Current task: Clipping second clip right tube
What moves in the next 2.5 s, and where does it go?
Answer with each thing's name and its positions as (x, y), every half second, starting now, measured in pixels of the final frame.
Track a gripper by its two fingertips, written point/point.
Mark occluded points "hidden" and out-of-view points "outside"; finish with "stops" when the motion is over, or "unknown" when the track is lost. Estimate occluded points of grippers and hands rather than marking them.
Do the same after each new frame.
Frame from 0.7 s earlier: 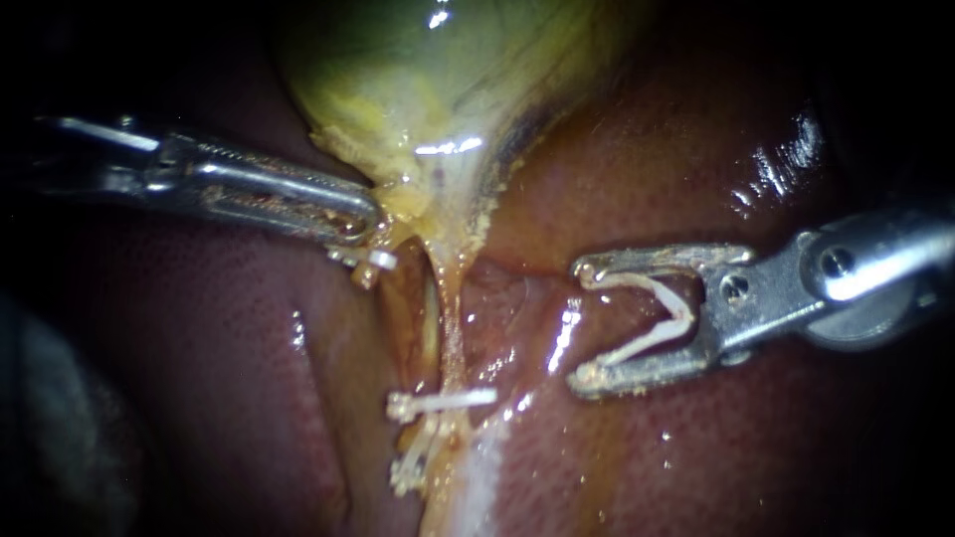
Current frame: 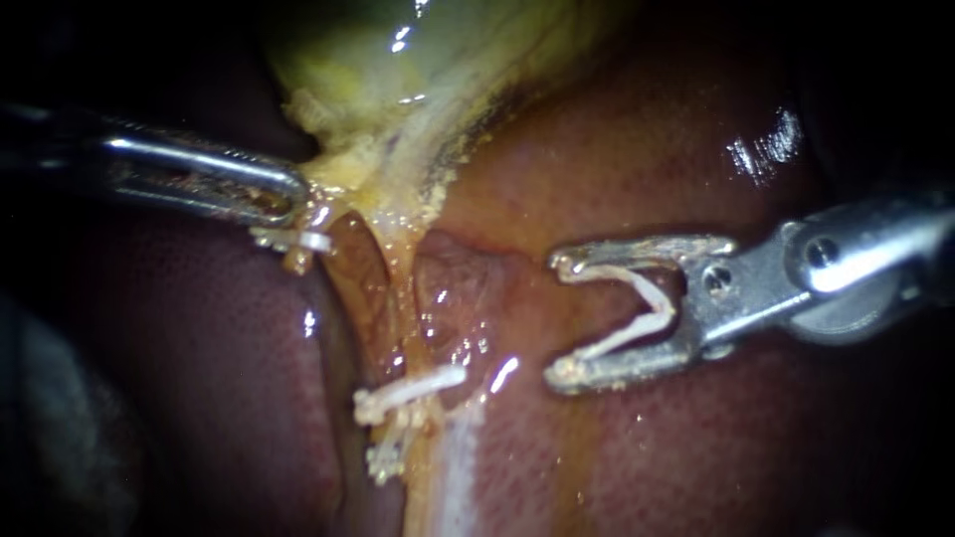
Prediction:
white surgical clip: (618, 316) (509, 330) (427, 349) (404, 382) (392, 404) (388, 398)
right gripper: (552, 263)/(548, 377) (453, 286)/(436, 387) (380, 312)/(358, 398) (350, 351)/(335, 438) (329, 376)/(323, 456) (324, 382)/(318, 434)

